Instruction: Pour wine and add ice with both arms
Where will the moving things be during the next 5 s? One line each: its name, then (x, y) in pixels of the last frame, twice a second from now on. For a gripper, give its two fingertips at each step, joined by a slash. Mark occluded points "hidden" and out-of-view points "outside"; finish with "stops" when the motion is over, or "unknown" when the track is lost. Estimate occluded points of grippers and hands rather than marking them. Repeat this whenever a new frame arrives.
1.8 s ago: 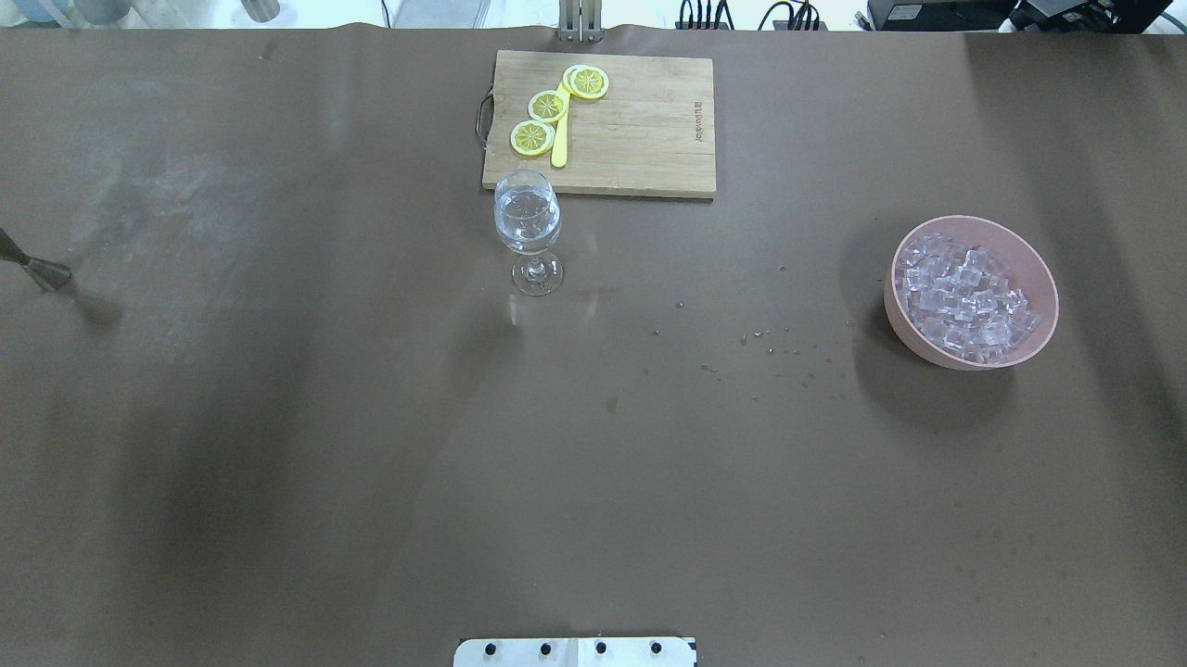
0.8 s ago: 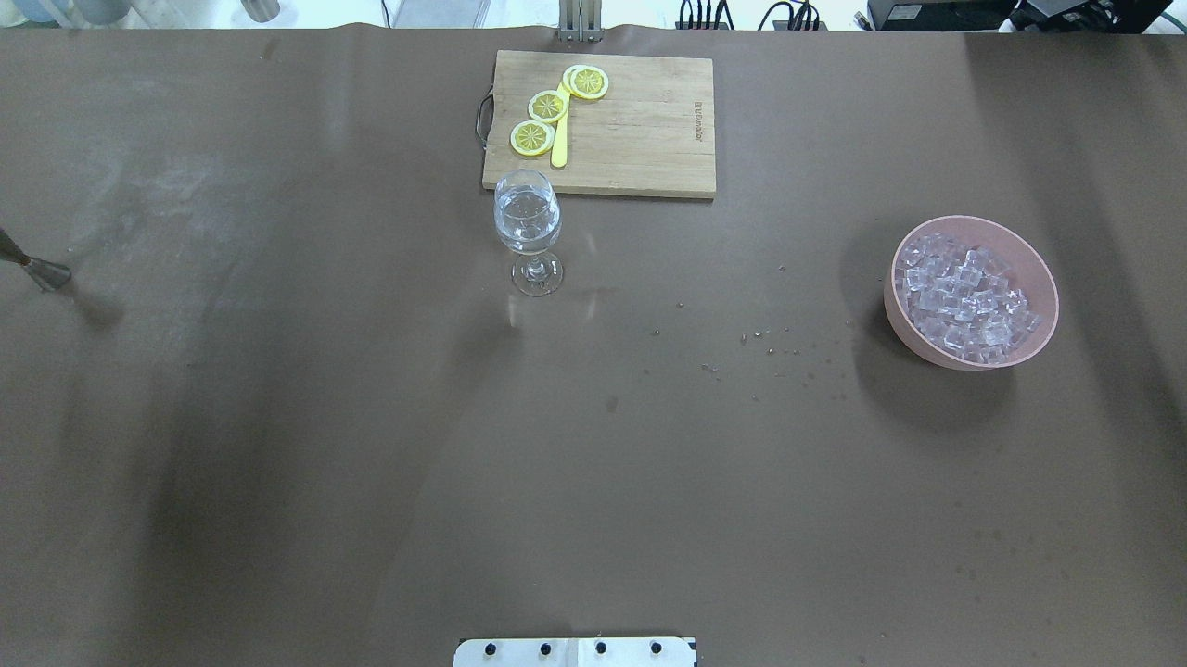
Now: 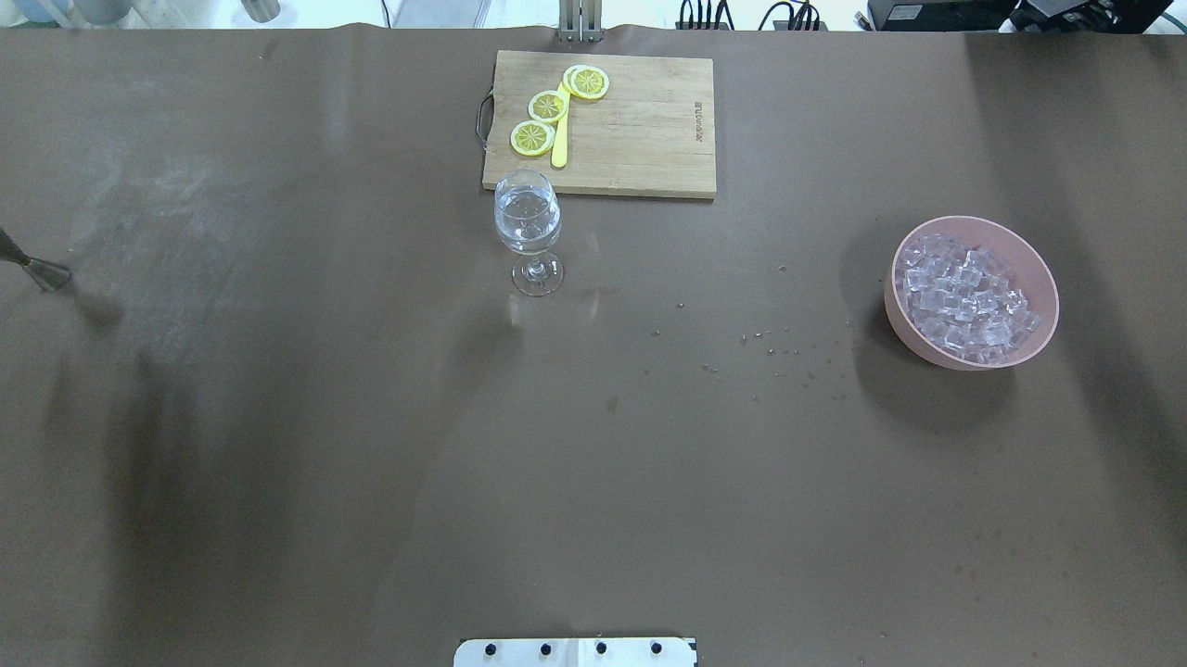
robot's left gripper: outside outside outside outside outside/(21, 269) outside/(32, 271) outside/(51, 256) (2, 262)/(68, 254) (1, 268)/(66, 260) (6, 265)/(62, 258) (9, 256)/(65, 249)
robot's right gripper: outside (1144, 121)/outside (998, 173)/(1075, 186) (906, 243)/(963, 249) (913, 265)/(971, 269) (943, 282)/(1001, 285) (939, 287)/(997, 290) (930, 294)/(987, 296) (922, 303)/(980, 304) (926, 305)/(975, 306) (931, 306)/(965, 306)

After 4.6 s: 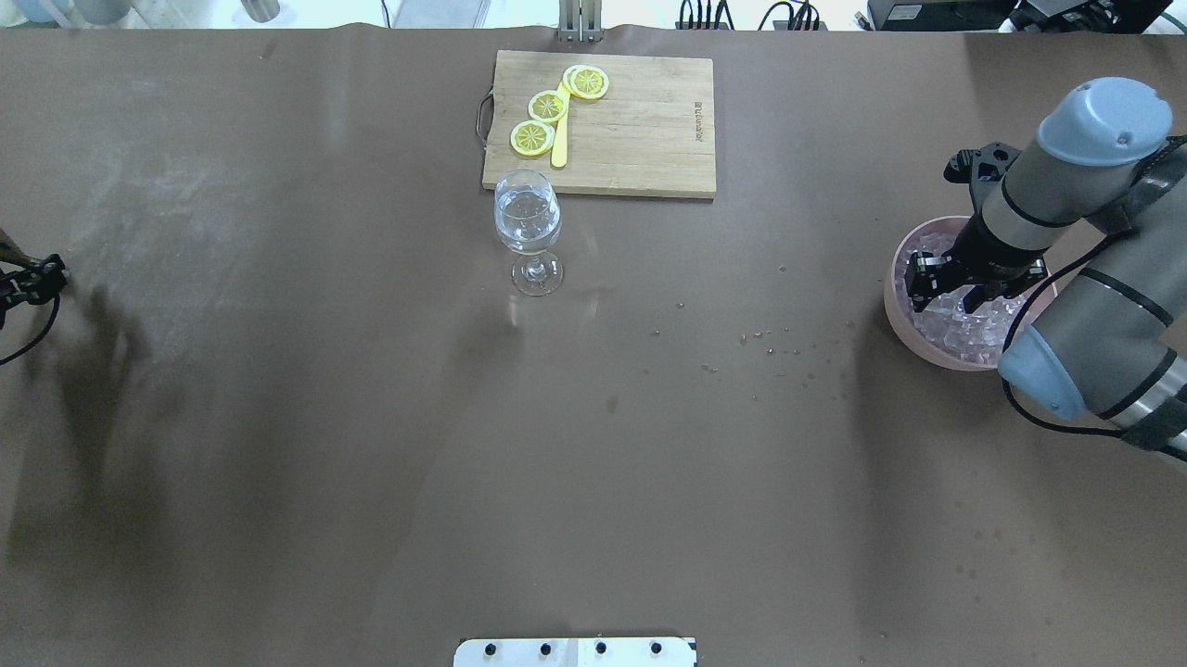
steel jigger: (26, 261) (26, 261) (26, 261) (26, 258) (21, 252) (13, 230) (16, 203) (19, 182) (27, 155) (108, 145) (221, 143)
robot's left gripper: (6, 264)/(62, 257) (9, 255)/(64, 248) (7, 255)/(55, 248) (21, 246)/(46, 243) (25, 235)/(41, 233) (15, 219)/(31, 217) (25, 193)/(42, 192) (30, 173)/(48, 172) (31, 151)/(50, 150) (112, 113)/(131, 113) (245, 119)/(263, 120)
robot's right gripper: (927, 306)/(972, 306) (931, 306)/(965, 306) (927, 297)/(961, 297) (935, 283)/(970, 284) (960, 280)/(970, 279) (963, 285)/(990, 285) (957, 285)/(992, 284) (952, 284)/(987, 284) (945, 279)/(981, 279) stops

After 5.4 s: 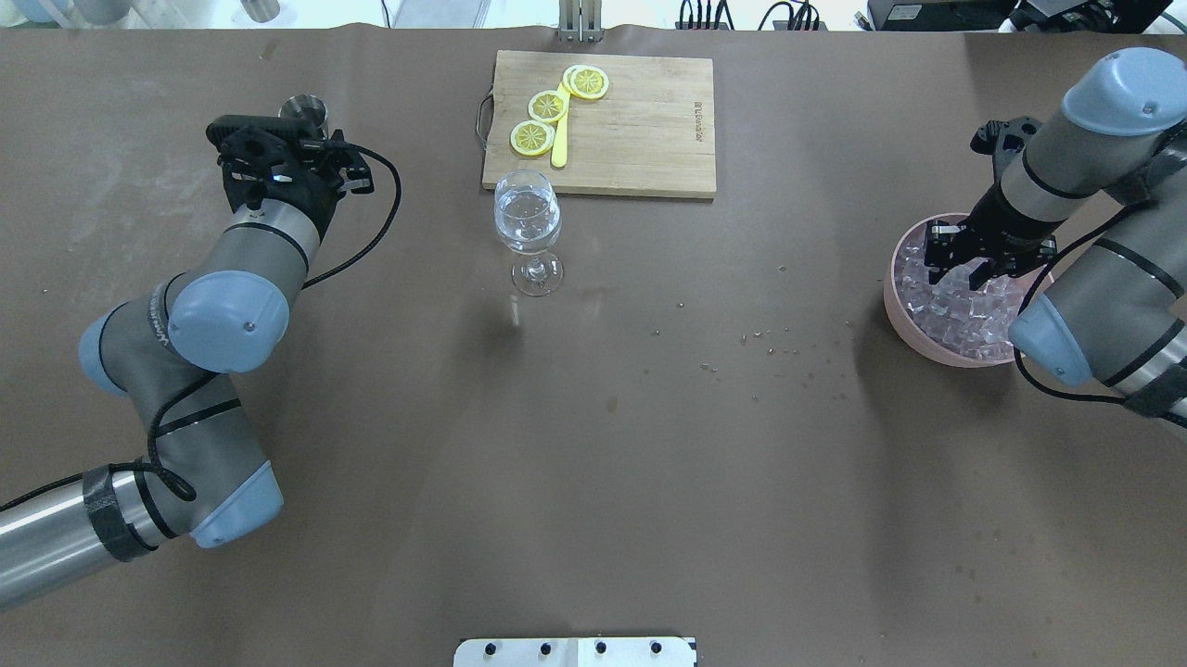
steel jigger: (312, 141) (343, 148) (366, 150) (380, 148) (402, 157) (424, 166) (432, 167) (437, 165) (442, 167) stops
clear ice cube: (948, 283) (948, 283) (947, 283) (944, 282) (958, 256) (972, 229) (974, 196) (969, 160) (986, 122) (1003, 95) (1006, 82)
robot's left gripper: (321, 131)/(339, 132) (349, 139)/(368, 141) (369, 136)/(389, 138) (371, 139)/(390, 143) (394, 155)/(413, 159) (416, 162)/(435, 166) (419, 159)/(439, 165) (423, 157)/(442, 163) (421, 163)/(440, 169) (431, 158)/(450, 165) (427, 154)/(445, 162)
robot's right gripper: (942, 277)/(980, 282) (943, 277)/(975, 281) (945, 276)/(962, 278) (943, 276)/(960, 278) (949, 260)/(966, 263) (973, 218)/(991, 221) (975, 175)/(993, 179) (965, 148)/(984, 151) (985, 119)/(1004, 121) (1010, 76)/(1030, 77) (1003, 61)/(1023, 62)

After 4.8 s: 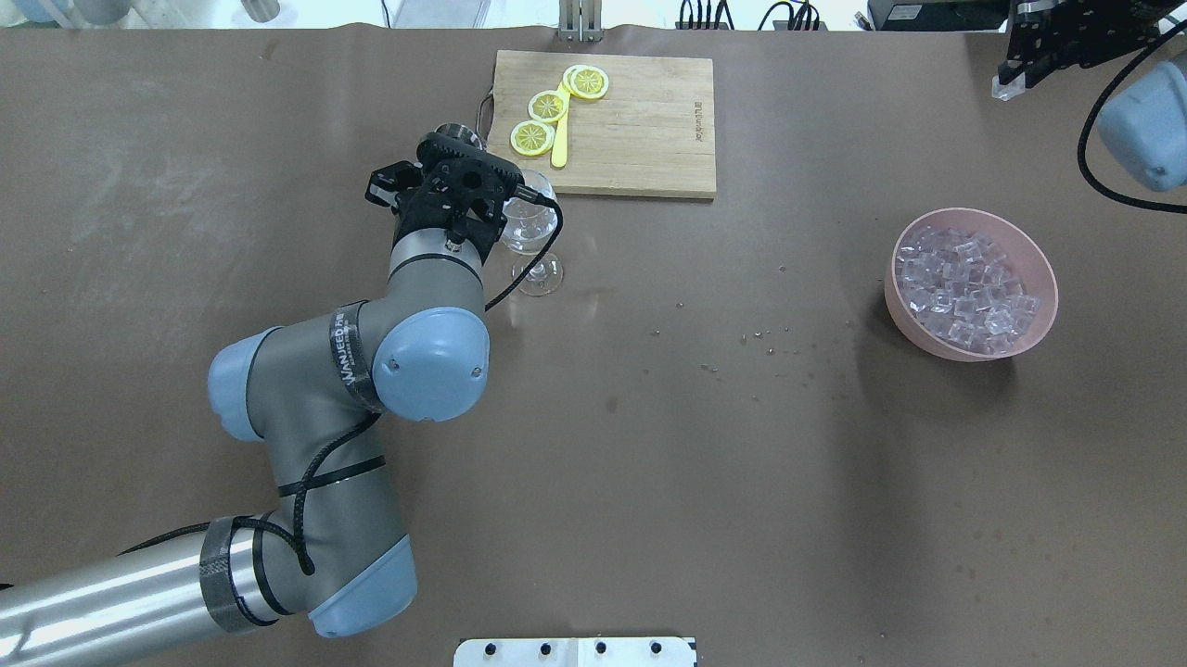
steel jigger: (449, 163) (456, 165) (462, 167) (458, 168) (456, 171) (458, 174) (462, 176) (462, 178) (464, 180) stops
clear ice cube: (1009, 85) (1000, 76) (993, 66) (998, 61) (1004, 57) (1010, 53) (1016, 49) stops
robot's left gripper: (429, 155)/(447, 162) (427, 153)/(445, 161) (446, 156)/(463, 164) (442, 157)/(459, 166) (437, 160)/(454, 169) (437, 160)/(453, 169) (441, 164)/(457, 174) (441, 166)/(457, 176) (441, 168)/(456, 178) (442, 167)/(457, 178) (453, 165)/(467, 176)
robot's right gripper: (1006, 64)/(1026, 65) (997, 59)/(1017, 60) (995, 53)/(1015, 54) (999, 48)/(1019, 50) (1005, 44)/(1025, 45) (1012, 38)/(1032, 40) (1018, 34)/(1038, 36) (1021, 31)/(1041, 34) stops

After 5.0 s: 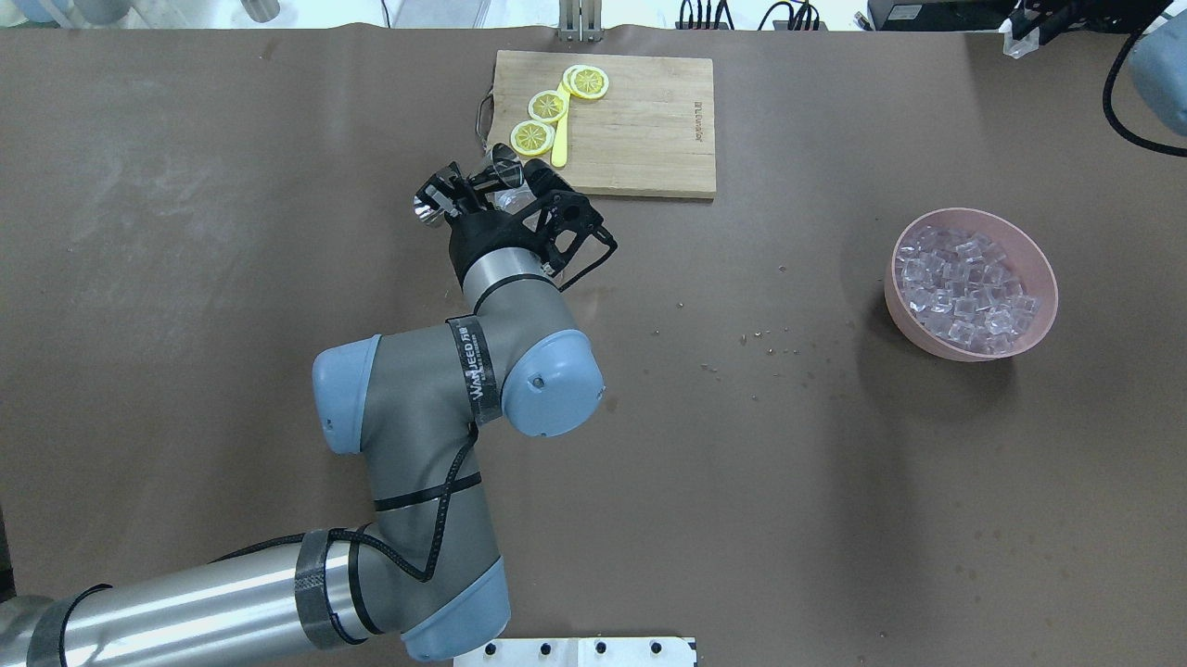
steel jigger: (473, 180) (471, 172) (437, 163) (393, 163) (333, 155) (233, 131) (98, 118) (29, 152) (7, 200) hidden (6, 231)
clear ice cube: (1022, 43) (1022, 43) (1018, 42) (951, 27) (838, 40) (710, 96) (588, 160) (528, 177) (521, 190) (523, 204) (527, 217)
robot's left gripper: (452, 165)/(467, 176) (461, 163)/(478, 172) (420, 158)/(439, 165) (391, 160)/(411, 163) (327, 158)/(347, 160) (232, 126)/(252, 127) (111, 108)/(130, 107) (47, 150)/(64, 148) (15, 194)/(32, 193) outside (8, 218)/(25, 216)
robot's right gripper: (1024, 26)/(1044, 30) (1025, 26)/(1045, 29) (1023, 24)/(1043, 27) (957, 11)/(977, 16) (831, 21)/(851, 28) (695, 95)/(714, 101) (579, 150)/(598, 157) (523, 166)/(541, 173) (515, 186)/(534, 192) (524, 186)/(542, 191) (511, 159)/(571, 177)

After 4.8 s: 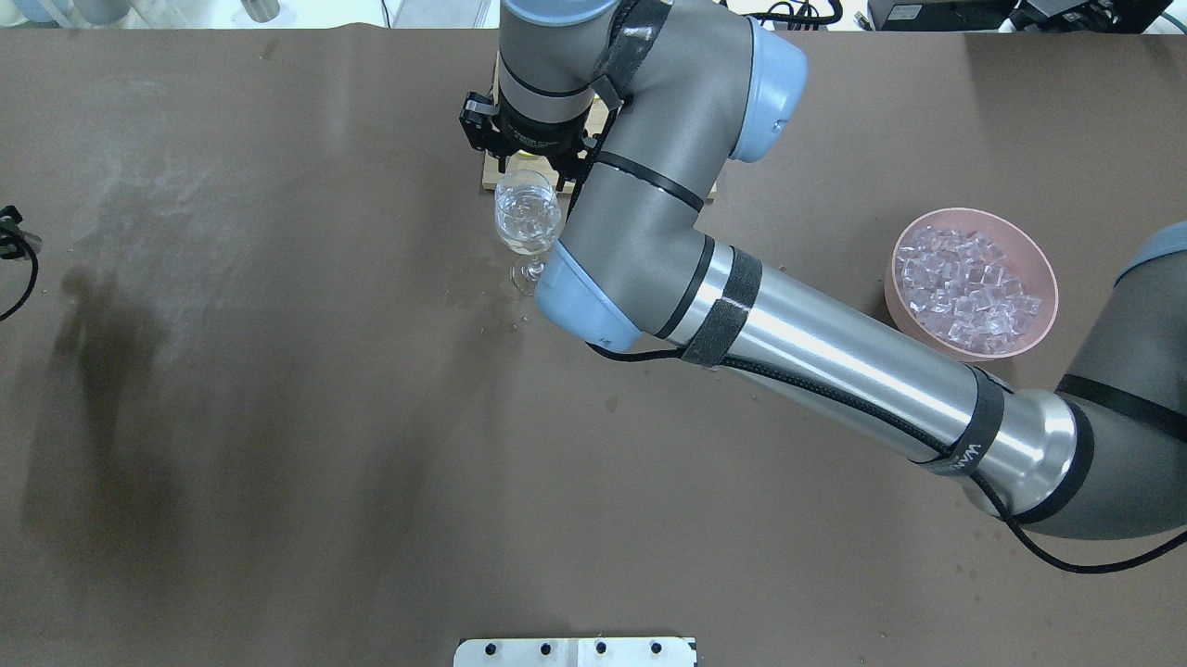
steel jigger: (4, 226) (13, 243) (21, 256) (26, 264) stops
robot's left gripper: outside/(16, 208) (18, 230)/(34, 229) (32, 241)/(48, 240) (36, 246)/(57, 245) (13, 253)/(72, 250) outside/(40, 270) outside/(29, 273) outside/(34, 310) outside/(21, 331) outside outside
robot's right gripper: (516, 168)/(560, 182) (540, 129)/(619, 151) (677, 79)/(756, 100) (887, 35)/(966, 47) (1093, 29)/(1177, 31) outside outside outside outside outside outside

